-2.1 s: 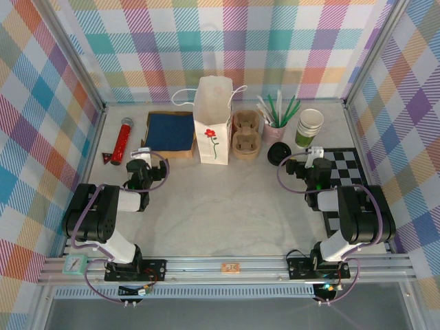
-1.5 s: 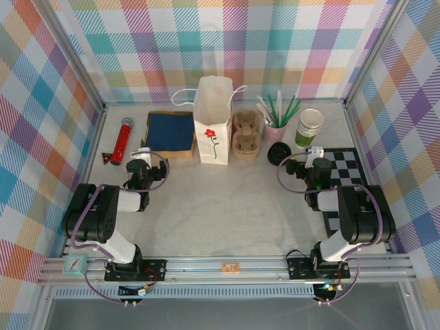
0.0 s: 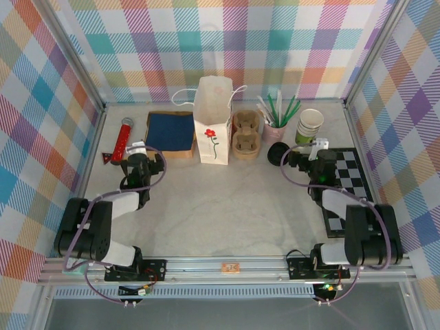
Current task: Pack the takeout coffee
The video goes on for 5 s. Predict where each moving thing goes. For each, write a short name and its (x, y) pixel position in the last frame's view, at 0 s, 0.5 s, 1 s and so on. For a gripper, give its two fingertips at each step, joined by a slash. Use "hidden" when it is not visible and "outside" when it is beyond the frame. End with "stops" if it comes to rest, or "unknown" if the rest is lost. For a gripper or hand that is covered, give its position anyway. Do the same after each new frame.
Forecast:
robot's left gripper: (131, 158)/(155, 153) (119, 162)/(142, 150) (137, 177)/(160, 166) (158, 184)/(182, 178) (172, 184)/(194, 181) (180, 184)/(201, 182) stops
robot's right gripper: (295, 151)/(318, 152) (294, 152)/(315, 160) (294, 160)/(315, 171) (295, 157)/(318, 167) (293, 151)/(316, 161) (300, 126)/(322, 135) (312, 121)/(329, 129) (316, 120)/(328, 126) (316, 121)/(326, 126) (317, 123)/(324, 126) (320, 124)/(321, 125)

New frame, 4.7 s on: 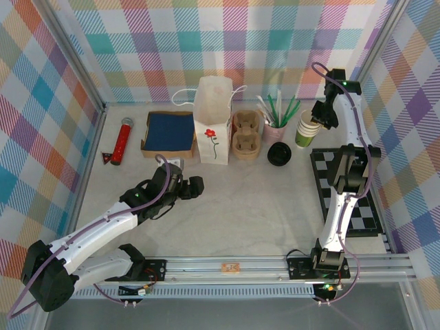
green paper cup: (309, 124) (307, 125) (309, 119) (310, 113) (312, 106) (314, 107) (301, 129) (277, 155) (254, 177) (240, 187) (231, 191)
robot's left gripper: (180, 183)/(200, 182) (180, 182)/(199, 181) (180, 182)/(199, 180) (178, 179)/(198, 177) (178, 175)/(198, 174) (176, 175)/(196, 173) (179, 179)/(198, 177) (183, 176)/(201, 173) (180, 179)/(196, 173) (177, 182)/(192, 175) (176, 185)/(191, 178)
robot's right gripper: (318, 124)/(323, 126) (320, 124)/(321, 125) (322, 118)/(323, 118) (324, 111)/(324, 111) (327, 106)/(327, 106) (334, 99)/(335, 99) (319, 134)/(319, 134) (296, 154)/(296, 154) (268, 173)/(268, 173) (246, 183)/(246, 183) (242, 184)/(242, 184)

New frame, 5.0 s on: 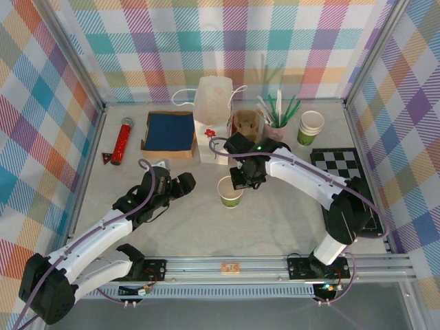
robot's right gripper: (242, 184)/(242, 184) (240, 184)/(240, 183) (239, 183)/(239, 183) (240, 183)/(240, 183) (243, 183)/(243, 183) (245, 185)/(248, 184) (251, 178)/(263, 176) (271, 156)/(284, 157) (269, 155)/(279, 156) stops

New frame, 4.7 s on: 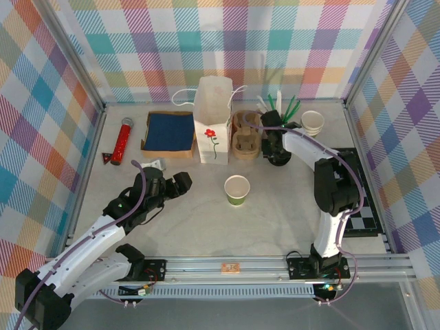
black cup lid: (279, 153) (281, 153) (283, 153) (280, 147) (256, 143) (245, 125) (240, 110) (236, 106) (232, 102) (229, 101) (228, 101)
robot's left gripper: (171, 183)/(187, 177) (170, 183)/(186, 177) (169, 183)/(185, 177) (170, 183)/(186, 177) (181, 176)/(195, 171) (196, 143)/(199, 139) (207, 121)/(205, 118) (219, 120)/(215, 117) (221, 118)/(215, 116) stops
robot's right gripper: (269, 154)/(277, 154) (271, 155)/(276, 155) (272, 155)/(275, 155) (274, 147)/(277, 147) (252, 145)/(253, 145) (244, 131)/(244, 131) (247, 105)/(246, 104) (241, 104)/(240, 104) (238, 103)/(237, 102) stops

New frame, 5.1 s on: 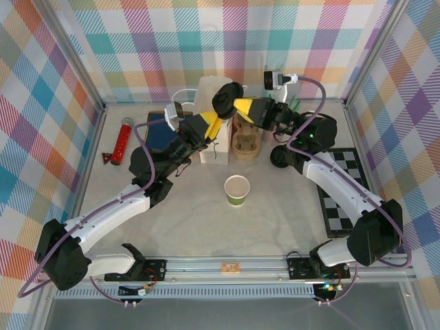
black cup lid: (228, 100) (228, 102) (229, 104) (230, 106) (230, 108) (230, 120) (231, 148) (229, 174) (232, 182) stops
robot's left gripper: (220, 115)/(216, 113) (219, 115)/(217, 114) (219, 116)/(217, 115) (218, 115)/(217, 114) (220, 117)/(219, 116) (217, 123)/(217, 122) (217, 157)/(218, 156) (218, 179)/(218, 179) (220, 184)/(220, 184) (222, 186)/(222, 185) (222, 187)/(223, 187)
robot's right gripper: (236, 103)/(235, 103) (236, 106)/(236, 106) (236, 112)/(235, 112) (239, 118)/(238, 117) (236, 124)/(235, 122) (249, 132)/(253, 129) (265, 140)/(278, 138) (265, 142)/(278, 141) (264, 144)/(278, 143) stops

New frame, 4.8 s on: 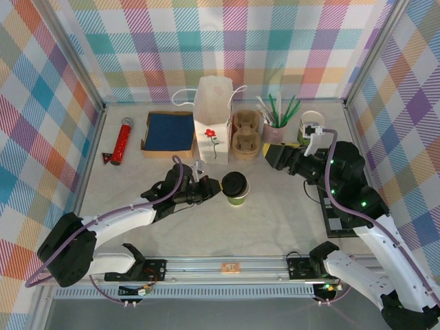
robot's left gripper: (222, 187)/(223, 187) (221, 186)/(222, 186) (223, 187)/(224, 187) (223, 185)/(224, 185) (223, 185)/(225, 184) (223, 186)/(225, 185) (223, 186)/(226, 185) (223, 185)/(226, 184) (223, 181)/(227, 180) (204, 170)/(216, 166) (189, 179)/(202, 173)
robot's right gripper: (265, 145)/(278, 145) (267, 145)/(279, 144) (268, 144)/(280, 144) (268, 144)/(281, 144) (270, 144)/(282, 143) (271, 144)/(284, 143) (272, 144)/(285, 143) (269, 146)/(283, 147) (265, 153)/(284, 154) (260, 171)/(279, 171) (251, 213)/(267, 211)

